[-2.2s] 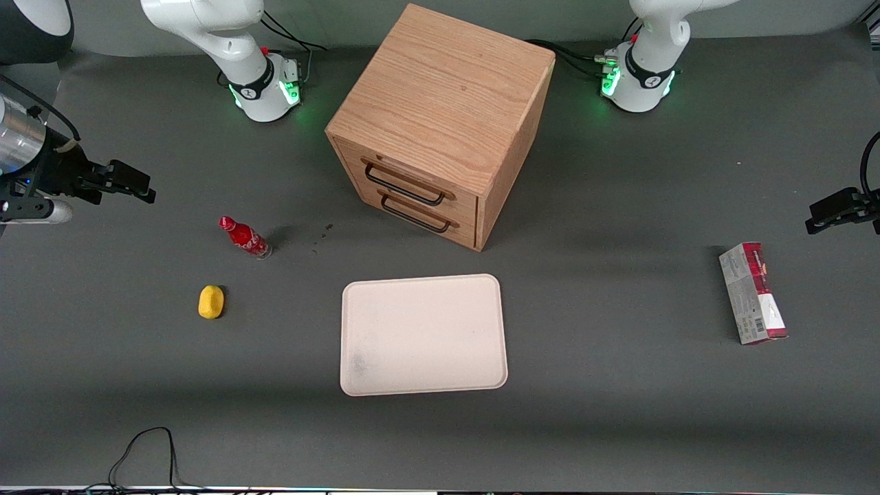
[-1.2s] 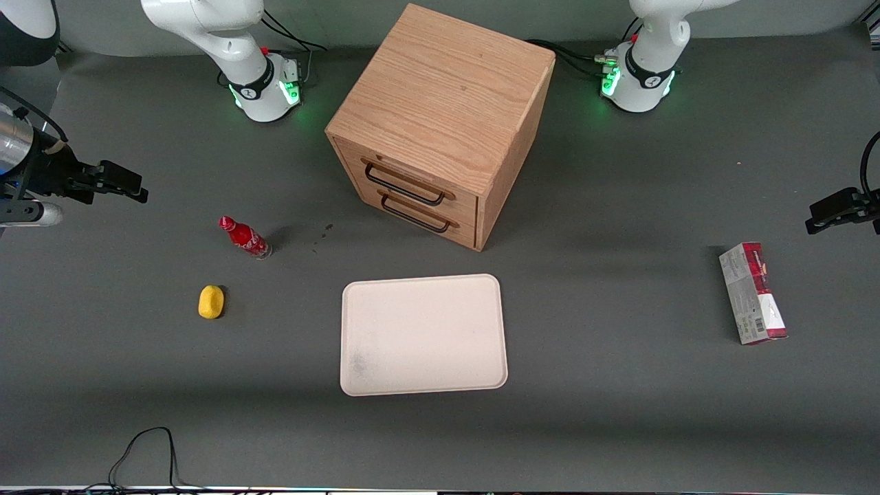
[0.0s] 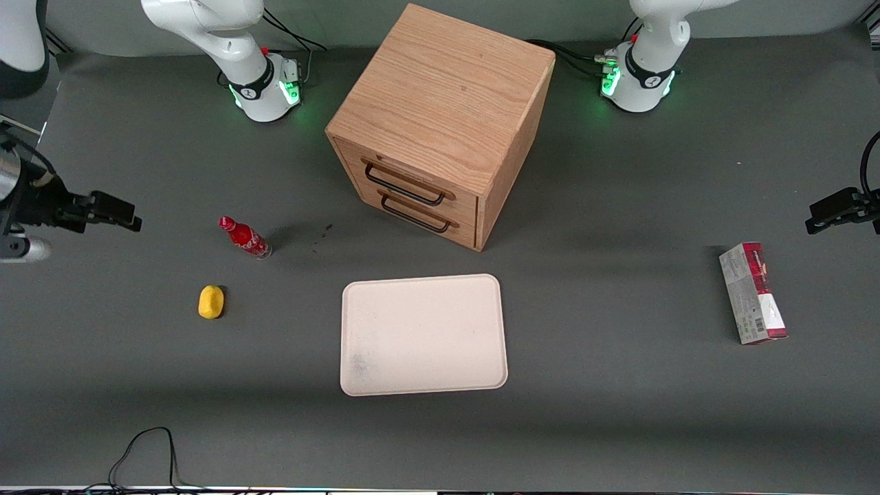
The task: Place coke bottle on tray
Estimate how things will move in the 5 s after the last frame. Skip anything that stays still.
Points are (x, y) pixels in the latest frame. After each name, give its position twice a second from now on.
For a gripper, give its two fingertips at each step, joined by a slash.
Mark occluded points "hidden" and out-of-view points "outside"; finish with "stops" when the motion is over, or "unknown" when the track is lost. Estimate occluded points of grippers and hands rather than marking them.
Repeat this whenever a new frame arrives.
gripper: (88, 227)/(139, 226) (131, 260)/(179, 258) (136, 211)/(183, 207) (142, 196)/(188, 191) (134, 175)/(181, 167) (141, 177)/(187, 169) (174, 207)/(216, 200) (201, 230)/(240, 224) (212, 240)/(250, 234) (214, 237)/(252, 231) (216, 234)/(250, 228)

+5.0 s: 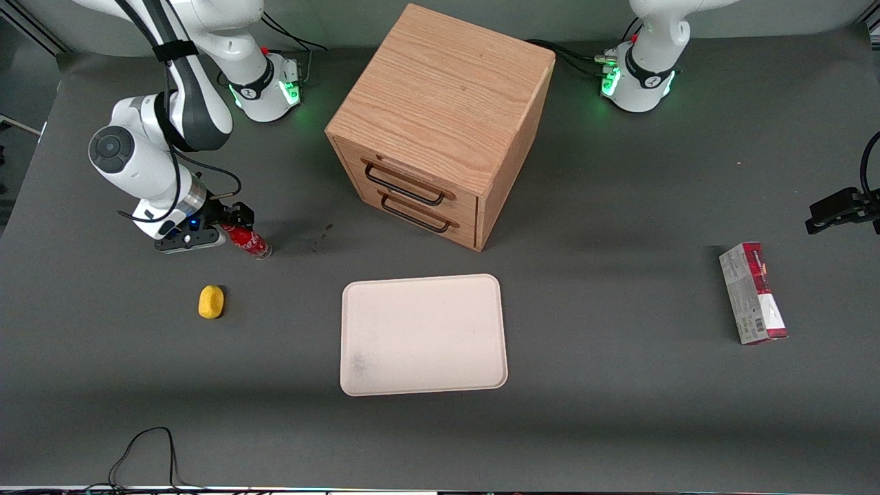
red coke bottle: (246, 238) (246, 238) (246, 233) (210, 220) (201, 229) (223, 261) (313, 334) (339, 367) (358, 372) stops
gripper: (216, 234)/(251, 228) (228, 229)/(241, 227) (227, 225)/(240, 223) (189, 210)/(203, 207) (144, 218)/(161, 215) (184, 252)/(201, 250) (288, 324)/(304, 325) (324, 359)/(338, 362) (341, 358)/(354, 362) (344, 355)/(360, 361) (329, 351)/(368, 365)

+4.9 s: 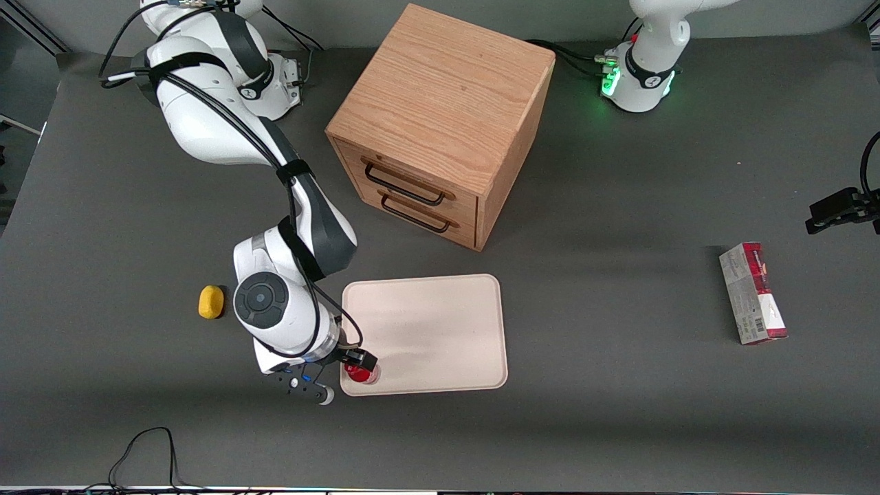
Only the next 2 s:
gripper: (332, 351)/(367, 365) (319, 348)/(358, 364) (246, 314)/(290, 322) (175, 260)/(221, 261) (133, 204)/(182, 200)

